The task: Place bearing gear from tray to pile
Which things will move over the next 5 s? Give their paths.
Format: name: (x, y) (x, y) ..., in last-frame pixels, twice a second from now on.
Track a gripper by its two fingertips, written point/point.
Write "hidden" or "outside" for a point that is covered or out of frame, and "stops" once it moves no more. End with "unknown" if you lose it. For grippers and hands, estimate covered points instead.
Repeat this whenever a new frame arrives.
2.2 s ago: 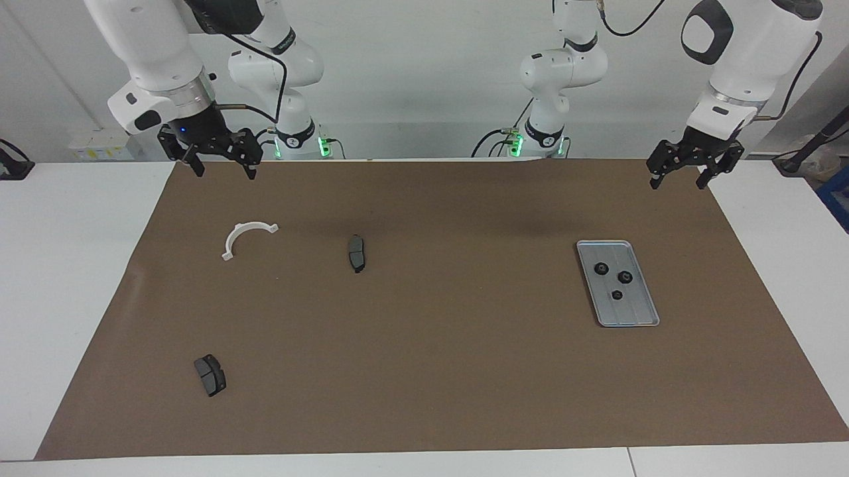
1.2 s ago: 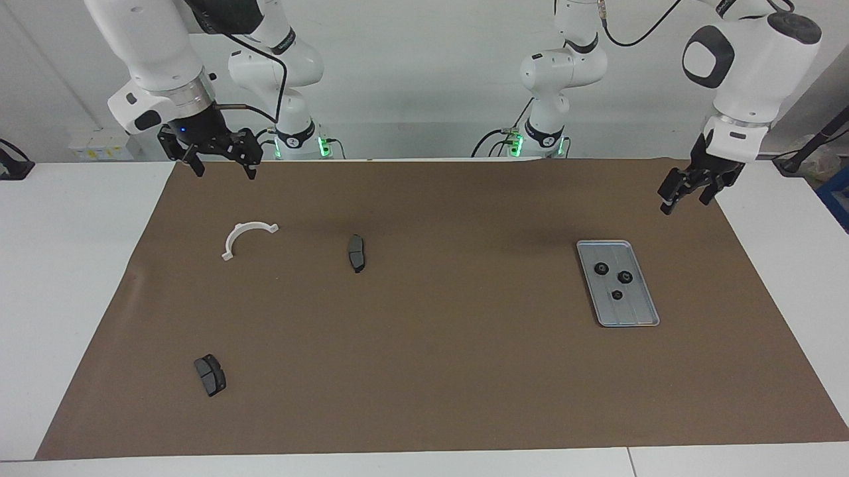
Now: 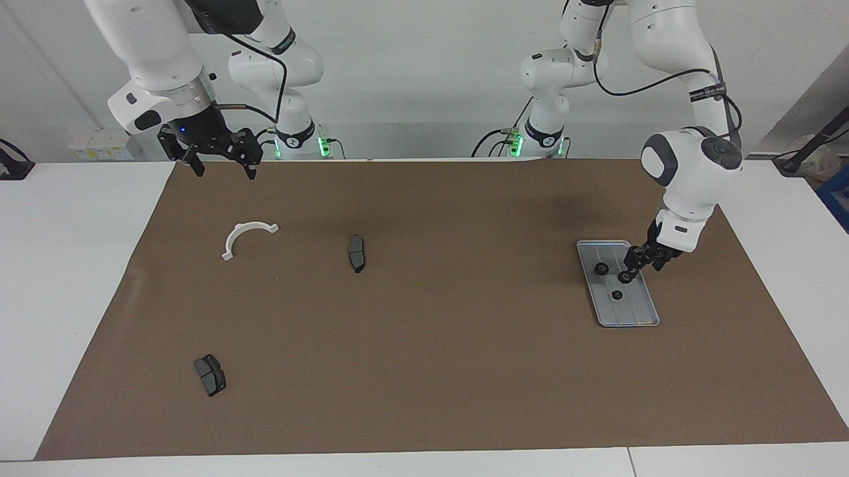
black bearing gear: (625, 277) (625, 277) (625, 277) (625, 277) (625, 277) (582, 273) (517, 267) (470, 261) (460, 265) (453, 270) (452, 270)
robot's left gripper: (633, 276)/(657, 268) (622, 279)/(644, 274) (618, 280)/(638, 277) (619, 279)/(632, 277) (620, 279)/(632, 277) (611, 284)/(624, 282) (507, 274)/(521, 272) (464, 263)/(477, 262) (443, 259)/(468, 259) (498, 274)/(527, 268) (587, 288)/(615, 282)
robot's right gripper: (202, 173)/(250, 176) (202, 173)/(250, 176) (201, 173)/(249, 176) (201, 173)/(249, 176) (201, 173)/(249, 176) (201, 173)/(249, 176) (201, 173)/(249, 176) (197, 174)/(244, 177) (195, 174)/(242, 178) (220, 192)/(268, 192) (293, 218)/(338, 218)

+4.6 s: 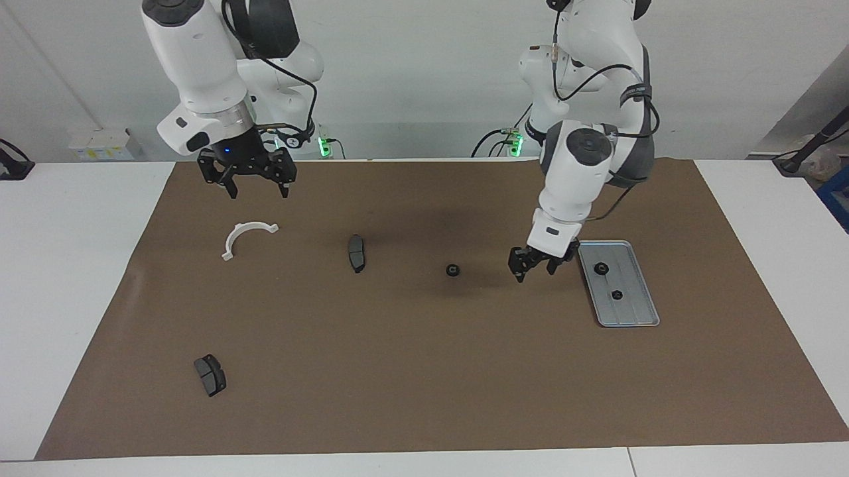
black bearing gear: (452, 270) (452, 270) (452, 270) (452, 270) (452, 270) (452, 270) (453, 270) (453, 270) (428, 272) (386, 274) (325, 271)
small black bearing gear: (617, 294) (617, 294) (617, 294) (617, 294) (617, 294) (617, 294) (618, 294) (621, 295) (595, 292) (551, 285) (484, 268)
robot's left gripper: (520, 280)/(549, 273) (599, 291)/(626, 285) (603, 293)/(628, 289) (609, 297)/(631, 294) (609, 301)/(626, 299) (612, 301)/(621, 300) (612, 301)/(621, 300) (618, 301)/(627, 300) (623, 294)/(632, 293) (554, 290)/(564, 288) (475, 269)/(484, 267)
robot's right gripper: (236, 195)/(283, 195) (313, 230)/(357, 230) (374, 257)/(414, 261) (421, 269)/(459, 274) (437, 273)/(473, 278) (434, 274)/(468, 278) (440, 270)/(465, 272) (444, 269)/(463, 271) (444, 272)/(457, 273) (382, 274)/(396, 276) (316, 268)/(330, 269)

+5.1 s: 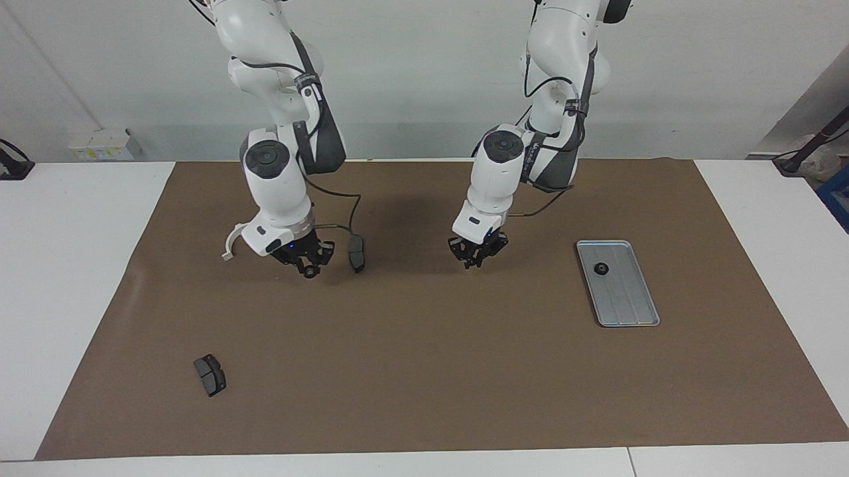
black bearing gear: (309, 272) (247, 279) (238, 277) stops
small black bearing gear: (470, 264) (455, 269) stops
black bearing gear: (601, 268) (601, 268) (601, 268) (601, 268) (601, 268) (601, 268) (601, 268) (601, 268) (601, 268) (608, 273) (583, 273)
robot's left gripper: (466, 267)/(476, 266) (458, 267)/(482, 263) (543, 289)/(566, 282) (627, 286)/(651, 282) (610, 274)/(633, 272) (601, 275)/(623, 273) (593, 275)/(614, 273) (592, 276)/(607, 274) (595, 276)/(607, 274) (607, 279)/(619, 277) (583, 280)/(595, 277)
robot's right gripper: (301, 271)/(315, 271) (241, 279)/(255, 278) (230, 276)/(245, 275) (230, 273)/(268, 271) (309, 262)/(346, 263) (369, 264)/(406, 266) (417, 274)/(454, 278) (441, 277)/(477, 281) (441, 271)/(474, 275) (447, 272)/(466, 274) (447, 274)/(456, 275)

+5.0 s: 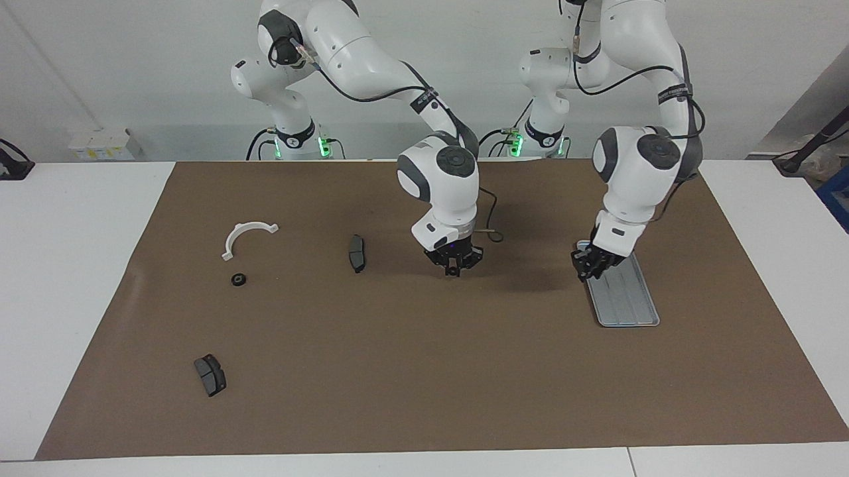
small black bearing gear: (452, 272) (389, 269) (334, 261) (299, 261) (283, 261) stops
black bearing gear: (586, 273) (498, 261) (469, 248) (465, 259) (463, 264) stops
robot's left gripper: (585, 280)/(598, 277) (497, 268)/(509, 265) (464, 254)/(479, 252) (470, 256)/(495, 251) (575, 243)/(602, 237) (654, 204)/(682, 200) (659, 207)/(688, 204) (645, 208)/(685, 203) stops
robot's right gripper: (448, 274)/(457, 275) (387, 271)/(396, 272) (329, 263)/(338, 263) (290, 264)/(299, 264) (274, 262)/(294, 261) (306, 257)/(342, 256) (370, 253)/(406, 254) (427, 265)/(463, 266) (441, 269)/(476, 271) (449, 264)/(476, 264) (455, 267)/(467, 267)

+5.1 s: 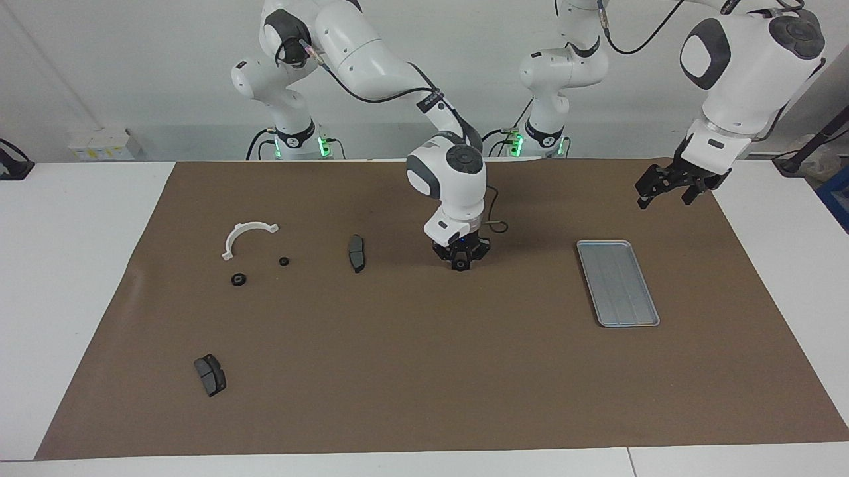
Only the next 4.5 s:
black bearing gear: (460, 265) (418, 279) (332, 299) (274, 312) (261, 321) stops
robot's right gripper: (454, 267)/(467, 268) (410, 282)/(424, 282) (327, 300)/(341, 300) (266, 313)/(281, 313) (245, 323)/(267, 323) (228, 299)/(270, 299) (208, 245)/(254, 244) (194, 198)/(242, 198) (197, 190)/(244, 190) (198, 190)/(246, 190)

